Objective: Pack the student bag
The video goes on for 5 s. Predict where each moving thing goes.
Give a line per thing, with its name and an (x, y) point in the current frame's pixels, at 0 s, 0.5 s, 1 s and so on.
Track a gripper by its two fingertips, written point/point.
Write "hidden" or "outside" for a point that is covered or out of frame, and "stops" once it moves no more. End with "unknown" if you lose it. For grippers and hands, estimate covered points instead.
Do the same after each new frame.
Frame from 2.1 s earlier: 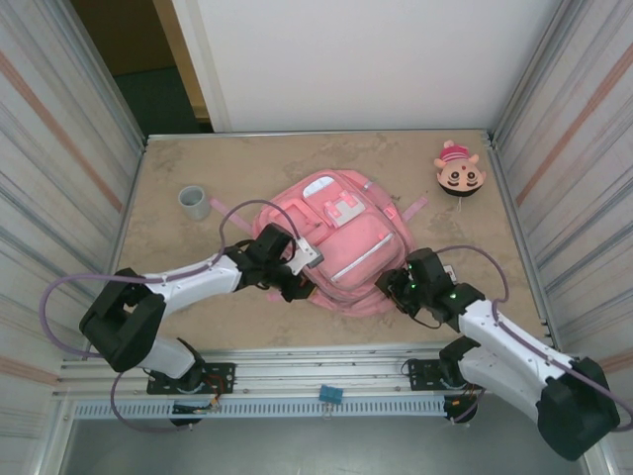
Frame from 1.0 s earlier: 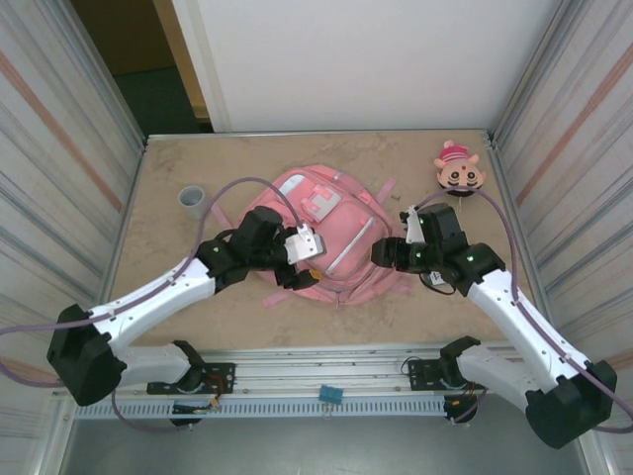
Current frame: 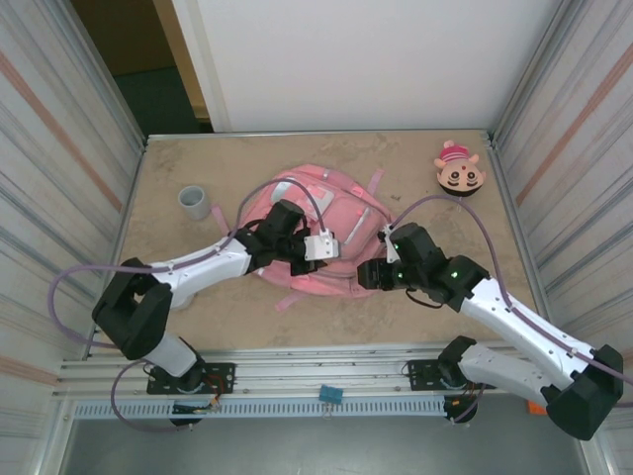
robot's left gripper: (332, 258)/(332, 259) (329, 249)/(329, 250) (329, 246)/(329, 247) (323, 247)/(323, 248) (289, 226)/(305, 243) (252, 282)/(272, 269) (258, 238)/(275, 221) (263, 253)/(273, 235) (273, 281)/(280, 261) (284, 266)/(286, 260) (264, 255)/(264, 254)
robot's right gripper: (359, 274)/(376, 272) (347, 281)/(365, 278) (353, 267)/(357, 266) (353, 272)/(354, 272) (350, 279)/(351, 279) (340, 289)/(341, 289) (307, 288)/(308, 288) (291, 285)/(292, 285) (290, 285)/(291, 285) (290, 287)/(292, 286) (317, 280)/(318, 280)

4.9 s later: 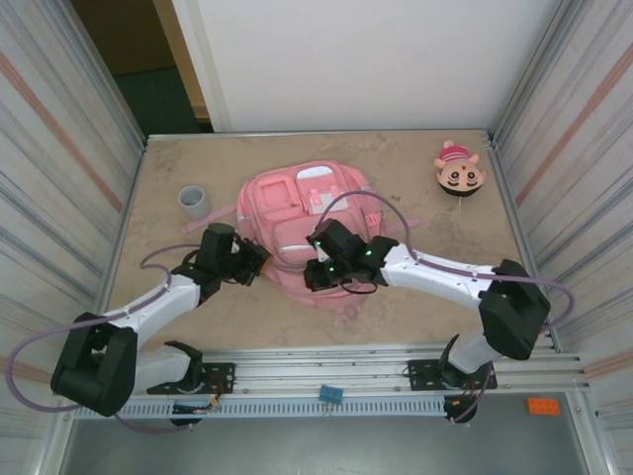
pink backpack: (311, 235) (304, 238) (298, 241) (293, 242) (288, 244) (286, 244) (286, 244) (286, 244) (288, 249) (292, 254) (293, 256)
robot's left gripper: (272, 257)/(273, 256) (245, 237)/(252, 225) (260, 287)/(266, 273) (270, 276)/(271, 273) (253, 271)/(253, 270) (251, 271)/(259, 256) (276, 241)/(287, 256) (314, 256)/(317, 277) (315, 267)/(315, 269) (309, 278)/(309, 280) (303, 267)/(304, 289)
robot's right gripper: (307, 281)/(308, 281) (305, 284)/(306, 284) (295, 287)/(296, 287) (295, 288)/(296, 288) (339, 261)/(340, 261) (335, 266)/(335, 266) (331, 266)/(332, 266) (331, 265)/(332, 265) (345, 257)/(345, 257) (349, 245)/(350, 245) (350, 235)/(360, 235)

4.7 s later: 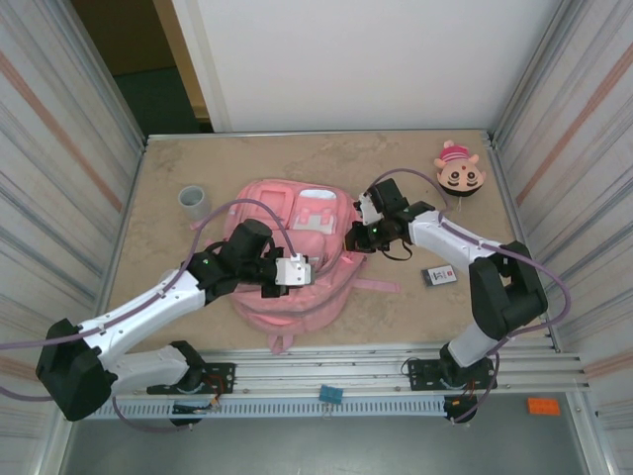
robot's left gripper: (309, 278)/(309, 280) (288, 263)/(291, 284) (284, 270)/(285, 292) (280, 268)/(280, 269) (281, 264)/(282, 265) (280, 263)/(281, 264) (280, 261)/(280, 262) stops
robot's right gripper: (347, 246)/(348, 246) (346, 241)/(356, 240) (340, 248)/(352, 245) (342, 237)/(356, 233) (336, 235)/(350, 235) (320, 238)/(330, 240) (321, 248)/(330, 248) (320, 256)/(329, 243) (325, 255)/(330, 241) (328, 249)/(328, 249) (327, 255)/(332, 240)

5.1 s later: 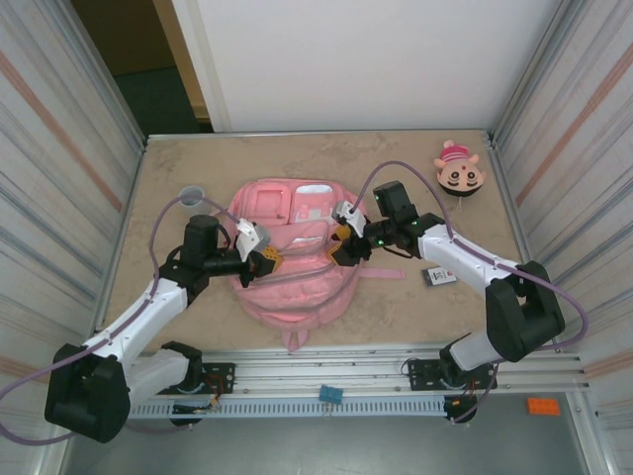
robot's left gripper: (282, 258)/(283, 259) (282, 258)/(283, 259) (283, 258)/(283, 259) (283, 253)/(284, 254) (291, 256)/(292, 257) (295, 252)/(296, 254) (300, 253)/(301, 254) (294, 253)/(294, 254) (292, 243)/(300, 257) (286, 275)/(298, 276) (301, 268)/(311, 265)
robot's right gripper: (328, 254)/(332, 238) (333, 250)/(339, 232) (326, 250)/(327, 244) (325, 250)/(325, 248) (310, 264)/(311, 263) (314, 258)/(314, 258) (304, 258)/(313, 256) (316, 232)/(326, 242) (316, 239)/(317, 240) stops

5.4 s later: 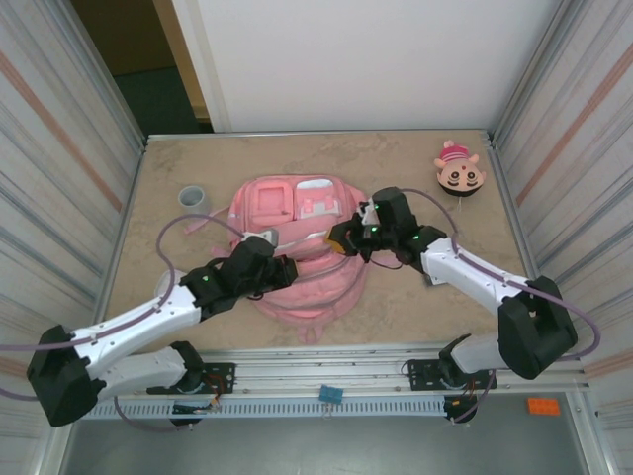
pink backpack: (300, 249) (316, 246) (318, 244) stops
robot's left gripper: (296, 269)/(297, 269) (293, 271)/(294, 271) (299, 265)/(300, 265) (301, 263)/(302, 263) (302, 268)/(303, 268) (285, 259)/(286, 259) (266, 239)/(287, 251) (313, 238)/(324, 270) (319, 250)/(325, 269) (323, 235)/(326, 242) (326, 238)/(327, 240)
robot's right gripper: (326, 239)/(327, 240) (319, 237)/(327, 247) (317, 245)/(319, 248) (311, 253)/(324, 267) (316, 252)/(316, 252) (323, 250)/(324, 250) (319, 242)/(329, 250) (399, 229)/(414, 242) (434, 273)/(453, 296) (432, 270)/(451, 293) (427, 271)/(447, 295)

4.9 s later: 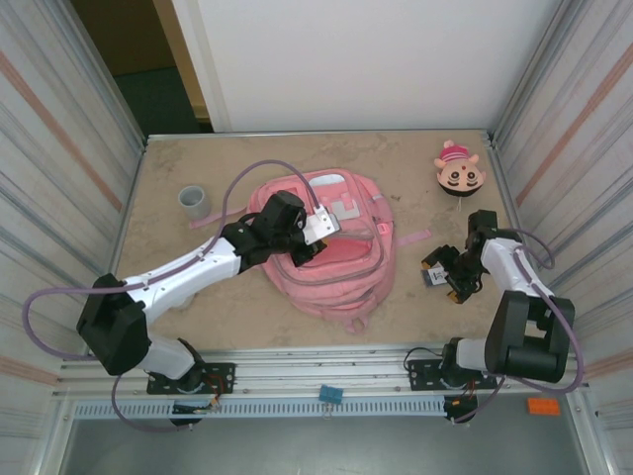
small black and white box: (439, 275) (435, 272) (431, 266) (428, 264) (427, 267) (427, 269) (427, 269) (430, 272) (411, 258) (366, 259) (343, 248)
robot's right gripper: (427, 270)/(447, 294) (423, 270)/(445, 292) (419, 261)/(441, 281) (417, 246)/(439, 266) (416, 256)/(440, 273) (421, 265)/(443, 286) (417, 261)/(437, 283) (422, 270)/(435, 282) (410, 254)/(424, 266) (359, 250)/(370, 264) (334, 237)/(344, 257)

